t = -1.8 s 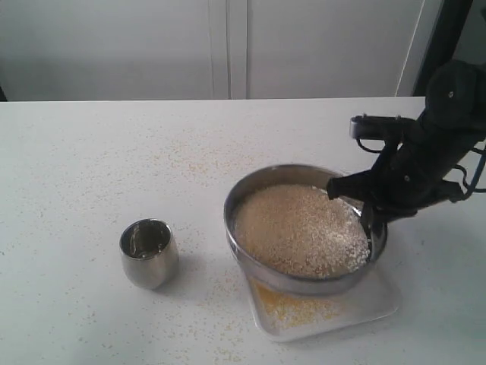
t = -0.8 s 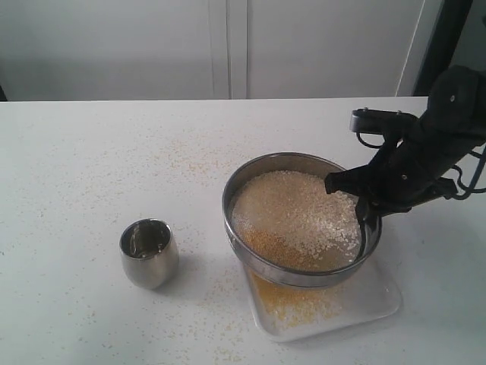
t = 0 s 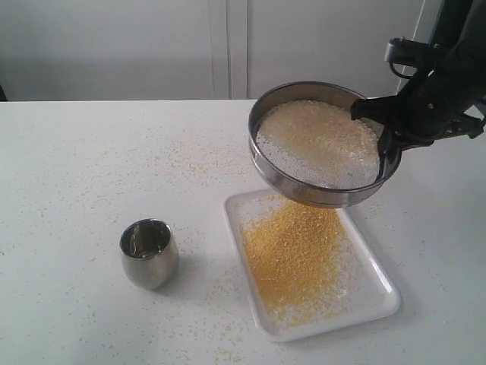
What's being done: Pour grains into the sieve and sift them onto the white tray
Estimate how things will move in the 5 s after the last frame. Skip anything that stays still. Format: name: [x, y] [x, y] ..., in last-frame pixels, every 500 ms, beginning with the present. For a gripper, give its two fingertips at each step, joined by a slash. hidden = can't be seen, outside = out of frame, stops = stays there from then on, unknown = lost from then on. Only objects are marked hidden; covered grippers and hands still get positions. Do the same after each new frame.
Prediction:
round metal sieve: [325, 144] [366, 141] [379, 154] [393, 167] [394, 177] stops
robot's right gripper: [385, 148]/[388, 148] [428, 160]/[431, 161] [452, 185]/[454, 186] [453, 188]/[456, 189] [448, 191]/[459, 196] [438, 189]/[469, 203] [444, 171]/[477, 184] [474, 164]/[474, 164] [466, 145]/[467, 145] [431, 148]/[431, 148] [453, 155]/[453, 155]

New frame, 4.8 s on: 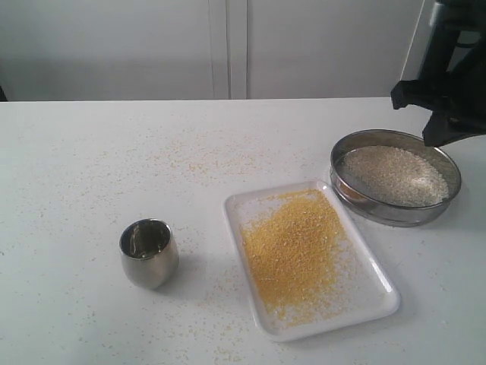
robot's right gripper: [430, 139]/[430, 139] outside outside outside outside outside outside outside outside outside outside

